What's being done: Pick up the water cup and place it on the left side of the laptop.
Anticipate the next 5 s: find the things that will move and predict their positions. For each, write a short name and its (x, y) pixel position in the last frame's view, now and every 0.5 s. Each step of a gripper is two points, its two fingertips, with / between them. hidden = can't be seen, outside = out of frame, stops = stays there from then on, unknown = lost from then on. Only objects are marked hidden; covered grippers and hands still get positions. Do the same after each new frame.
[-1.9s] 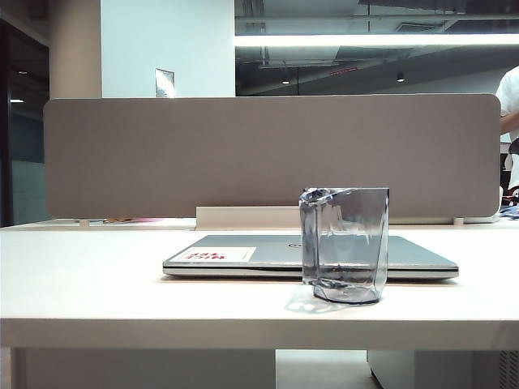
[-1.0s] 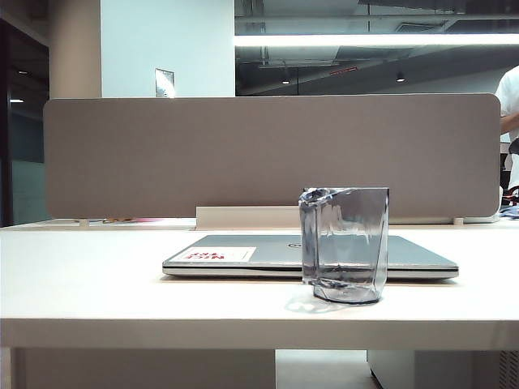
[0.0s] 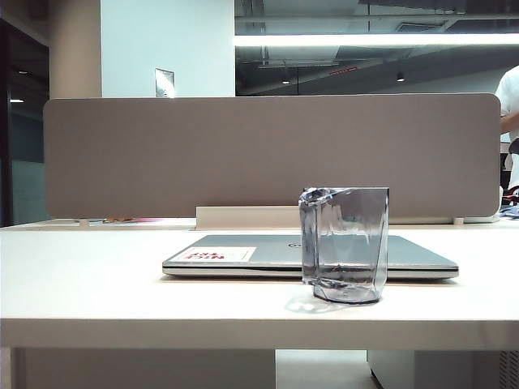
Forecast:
clear plastic cup with handle: (345, 245) (345, 245) (345, 245) (345, 245) (345, 245) (345, 245) (348, 245) (338, 243) (331, 242) (327, 242) (312, 241)
robot's left gripper: outside (55, 59)/(56, 58) (183, 99)/(184, 99) (284, 157)/(292, 156) (306, 198)/(313, 197) (293, 228)/(338, 222) (286, 240)/(325, 238) (272, 223)/(308, 219) (252, 224)/(282, 222) (258, 233)/(288, 229) (247, 238)/(265, 236)

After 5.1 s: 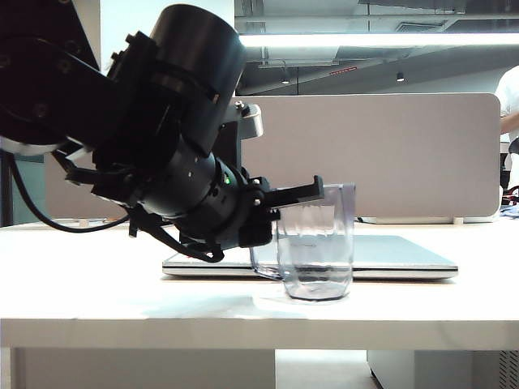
clear plastic cup with handle: (309, 241) (316, 241) (278, 162) (163, 174) (148, 204) (144, 223) (140, 228) (126, 228) stops
robot's left gripper: (255, 239)/(261, 238) (265, 240)/(267, 240) (233, 163)/(235, 162) (116, 172)/(118, 172) (95, 205)/(97, 205) (107, 221)/(109, 221) (99, 224)/(101, 224) (85, 226)/(88, 226) (78, 234)/(90, 234) (68, 229)/(82, 230) (42, 184)/(57, 185)

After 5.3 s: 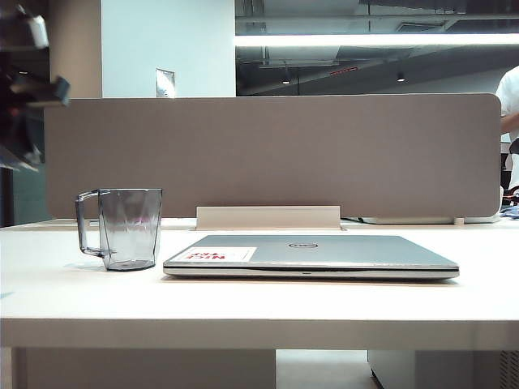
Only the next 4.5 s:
robot's left gripper: (19, 160)/(34, 160) outside outside outside outside outside outside outside outside unknown

